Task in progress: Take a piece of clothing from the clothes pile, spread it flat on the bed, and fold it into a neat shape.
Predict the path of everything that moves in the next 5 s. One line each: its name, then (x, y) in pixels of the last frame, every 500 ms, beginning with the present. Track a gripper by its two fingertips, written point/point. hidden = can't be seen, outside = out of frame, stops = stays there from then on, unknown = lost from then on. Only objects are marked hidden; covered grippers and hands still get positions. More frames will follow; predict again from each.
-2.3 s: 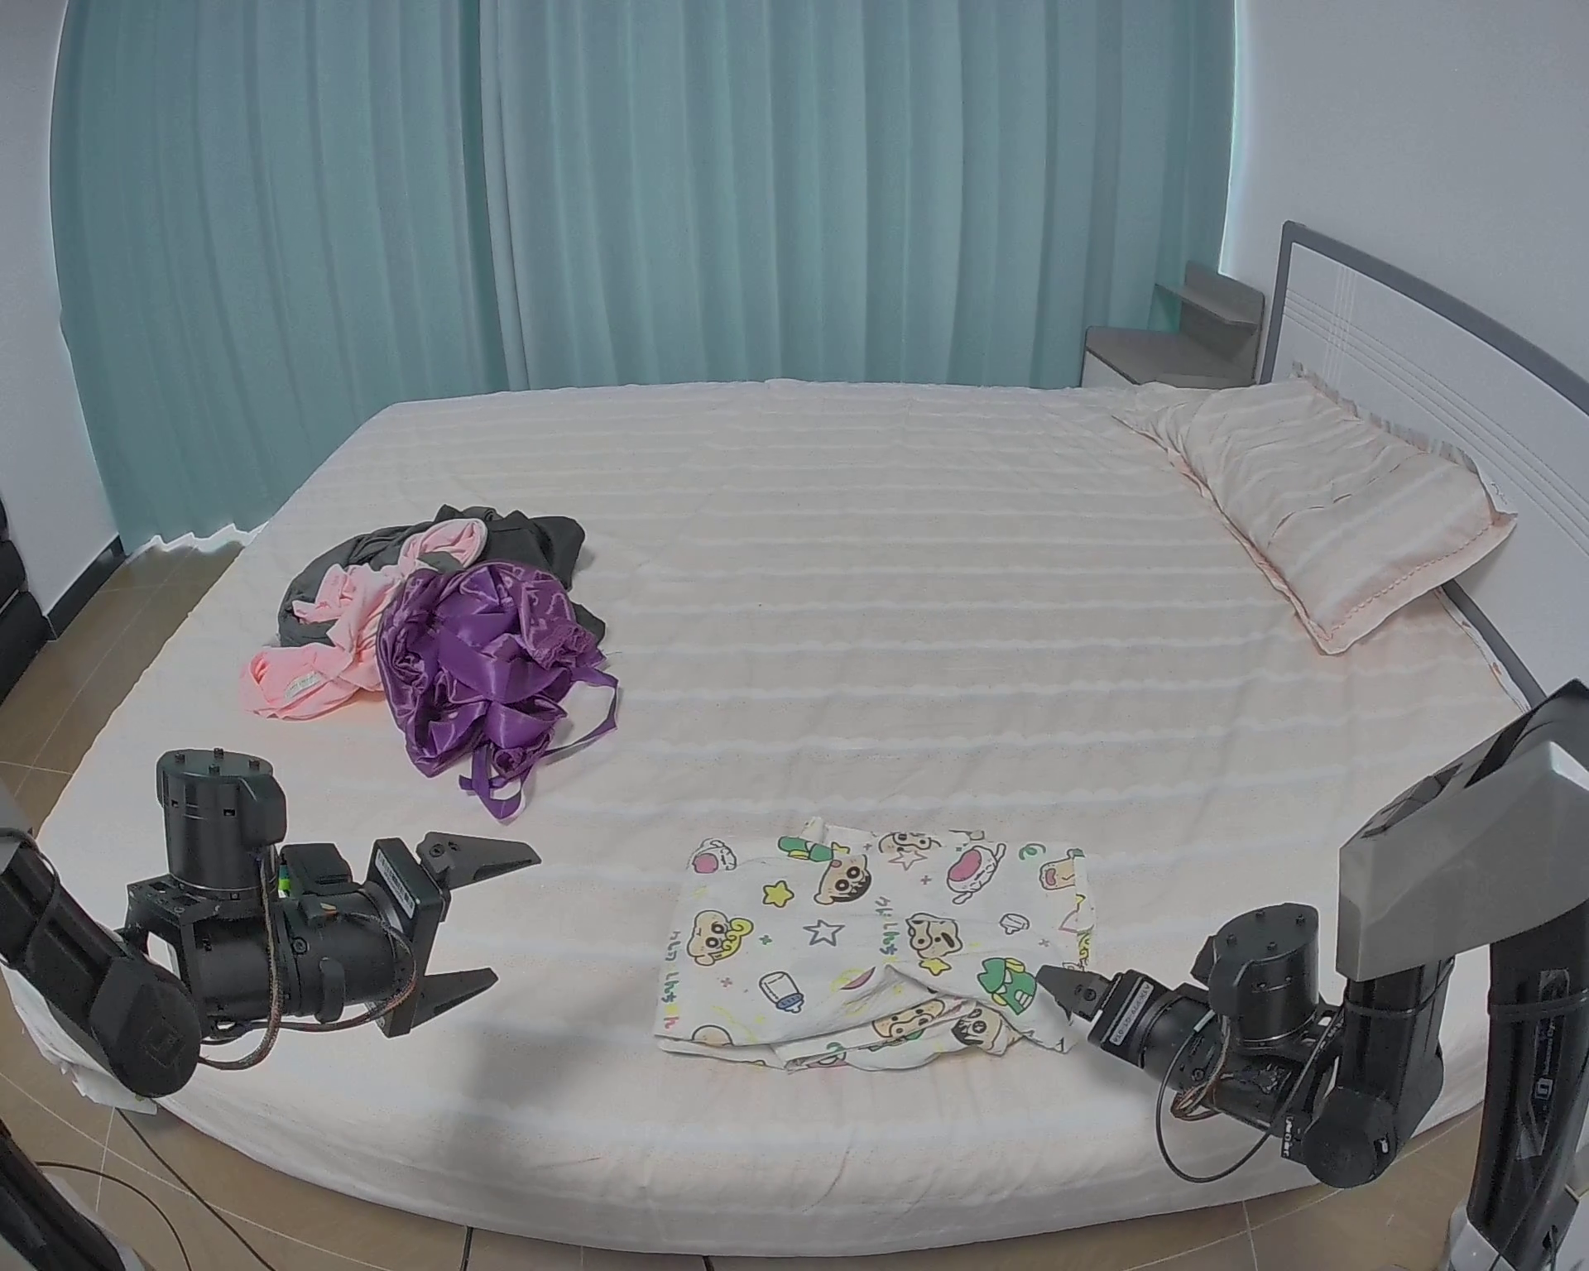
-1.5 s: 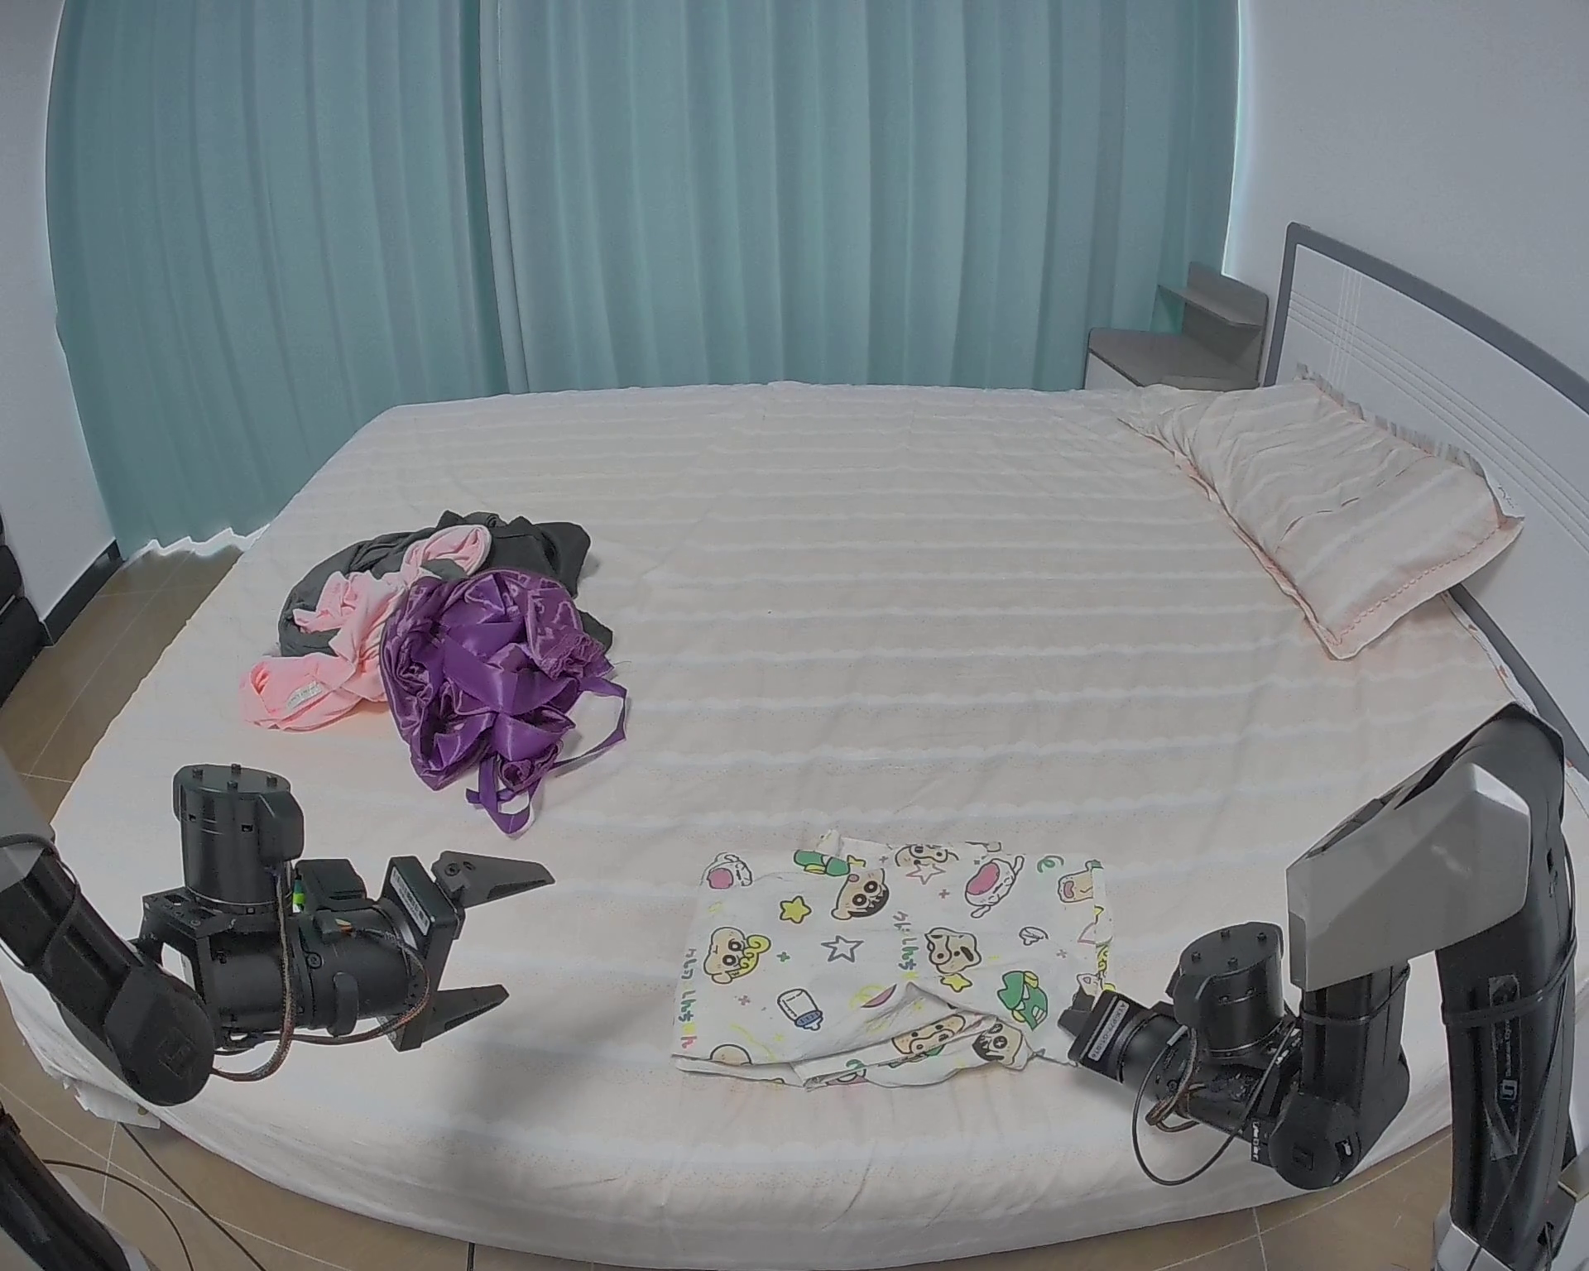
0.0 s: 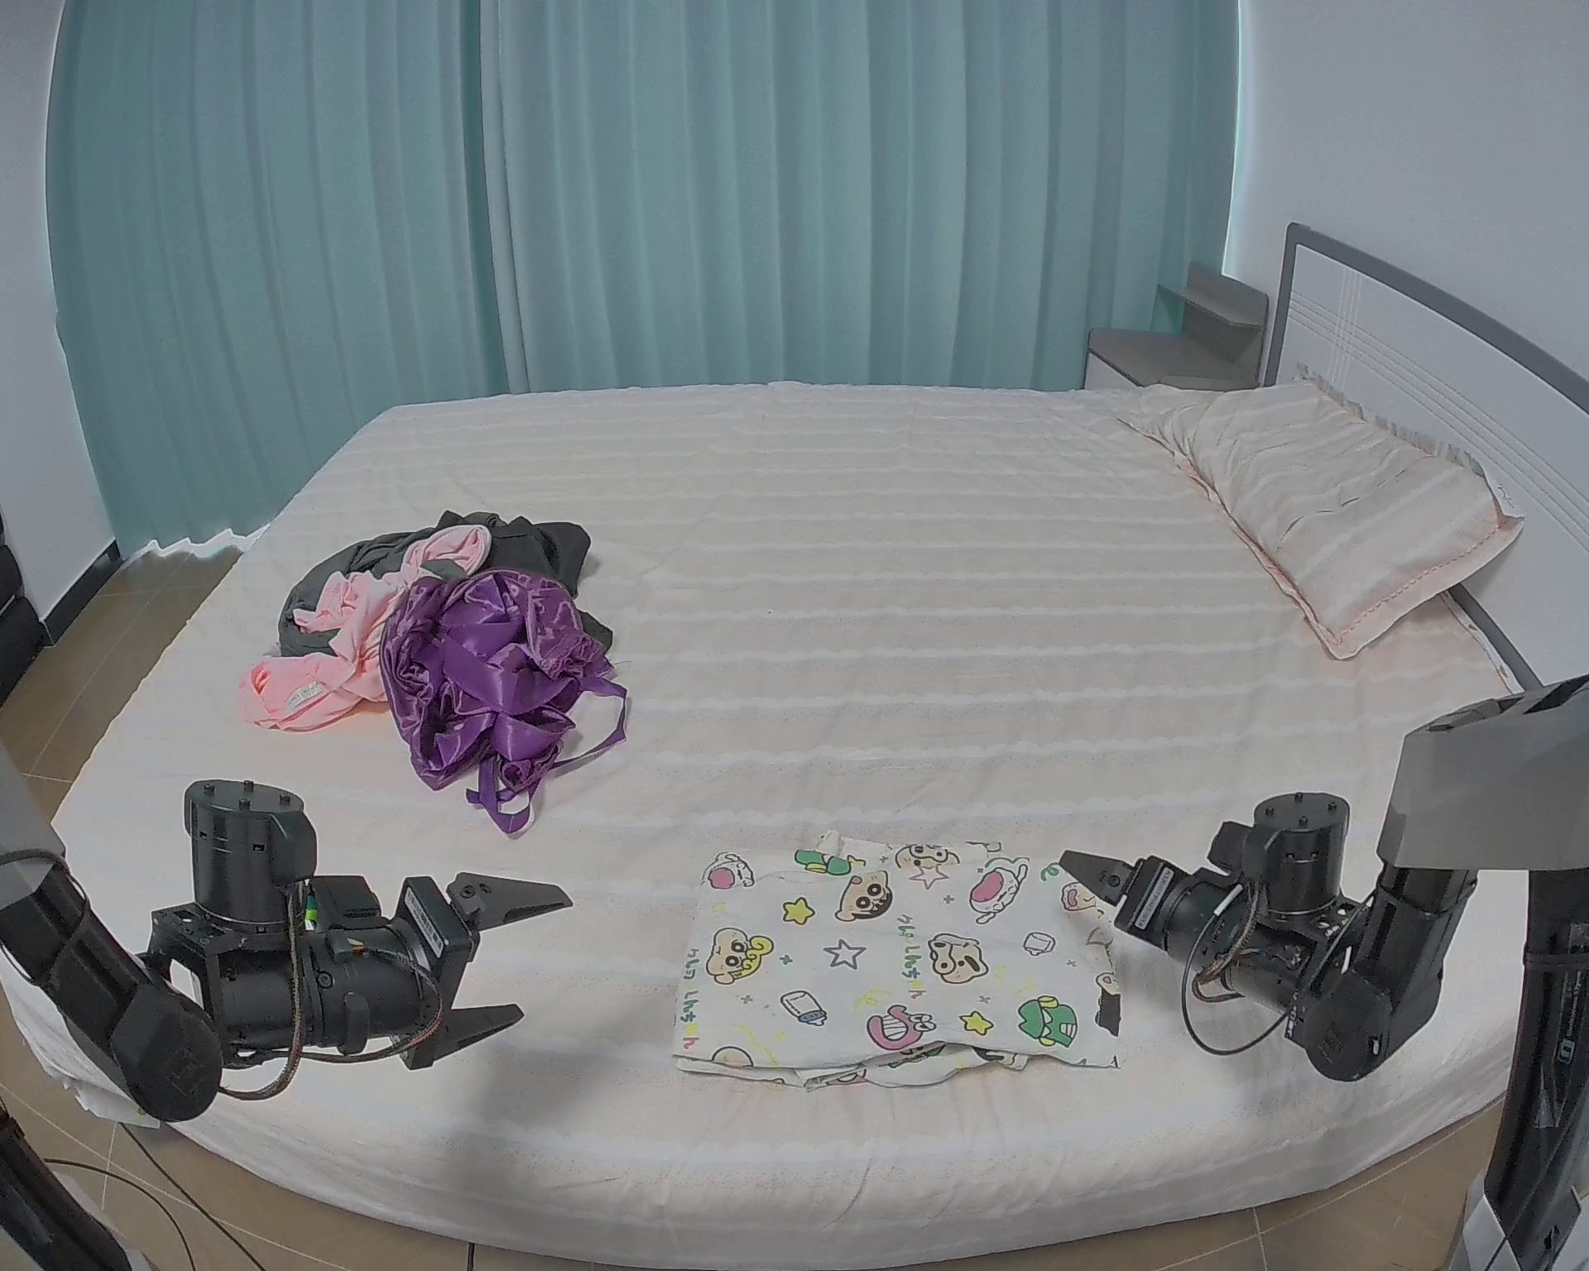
robot's left gripper: (518, 1007)/(565, 901) (527, 1012)/(574, 909) (527, 1015)/(575, 912) (527, 1015)/(575, 913) (526, 1010)/(575, 909) (601, 964)/(679, 898) (684, 943)/(780, 897) (747, 940)/(785, 924) (740, 939)/(749, 934) (721, 922)/(729, 917) (699, 917)/(707, 912)
robot's right gripper: (1069, 859)/(1144, 900) (1059, 861)/(1133, 890) (1083, 862)/(1086, 863) (1099, 825)/(1102, 827) (1086, 818)/(1159, 852) (1078, 894)/(1152, 924) (1010, 928)/(1085, 957) (993, 949)/(1035, 963) (1013, 951)/(1020, 953) (1001, 950)/(1009, 953) (992, 942)/(998, 944)

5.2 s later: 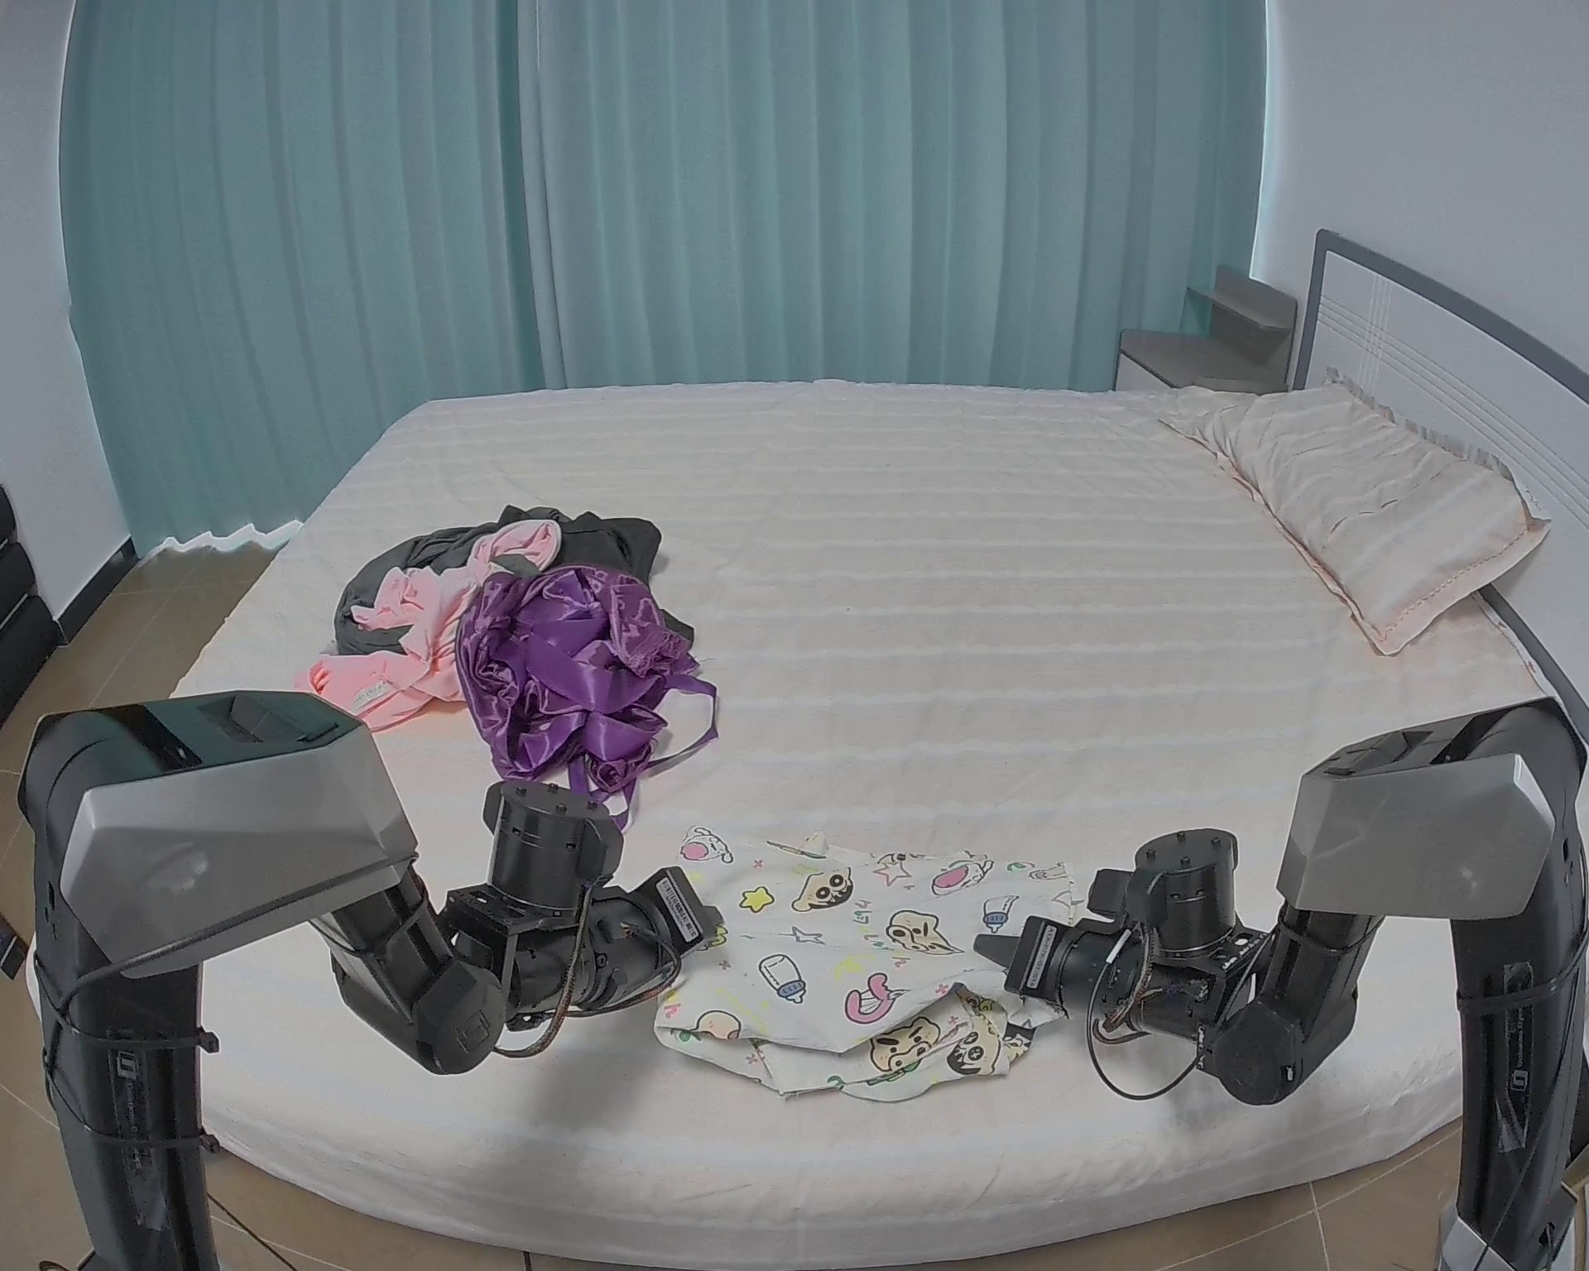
robot's left gripper: (698, 917)/(705, 912) (696, 923)/(704, 918) (695, 933)/(703, 927) (619, 975)/(701, 913) (584, 978)/(648, 902) stops
robot's right gripper: (990, 937)/(997, 940) (991, 936)/(998, 938) (993, 942)/(1001, 945) (983, 927)/(1068, 952) (1033, 971)/(1115, 1000) (1055, 1062)/(1068, 1064) (1103, 1095)/(1107, 1094) (1075, 1064)/(1162, 1054) (1034, 881)/(1113, 910) (1030, 874)/(1066, 892) (1062, 861)/(1065, 863)

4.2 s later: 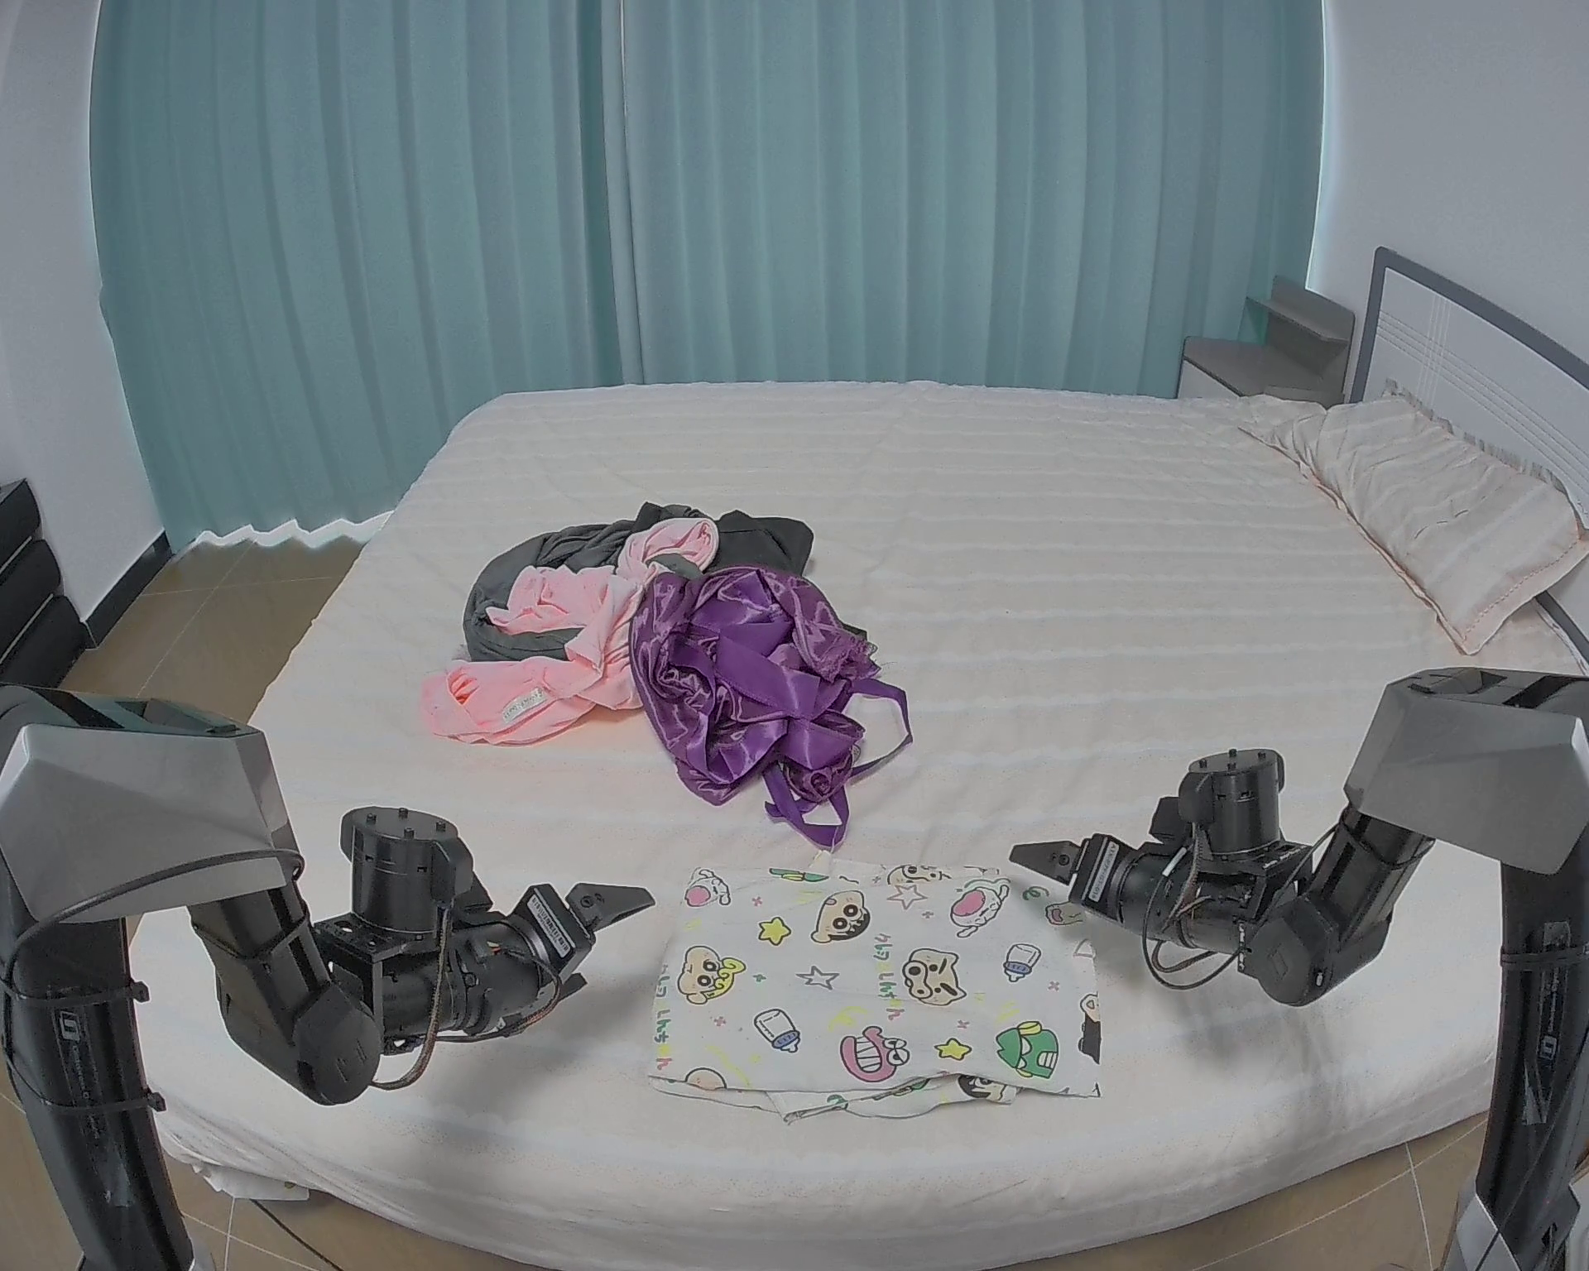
robot's left gripper: (582, 976)/(648, 900) (583, 976)/(648, 900) (583, 975)/(648, 900) (583, 976)/(648, 900) (521, 883)/(581, 801) (308, 723)/(375, 640) (102, 760)/(161, 712) (6, 919)/(66, 936) outside/(20, 997) outside/(51, 1012) (59, 1054)/(165, 1100)
robot's right gripper: (1018, 854)/(1093, 892) (1050, 878)/(1053, 880) (1068, 859)/(1071, 860) (1052, 825)/(1115, 865) (1152, 748)/(1219, 806) (1265, 713)/(1331, 771) (1400, 794)/(1457, 816) (1445, 1022)/(1507, 986) (1463, 1105)/(1559, 1015) (1484, 1083)/(1581, 994) (1499, 1064)/(1580, 1009)

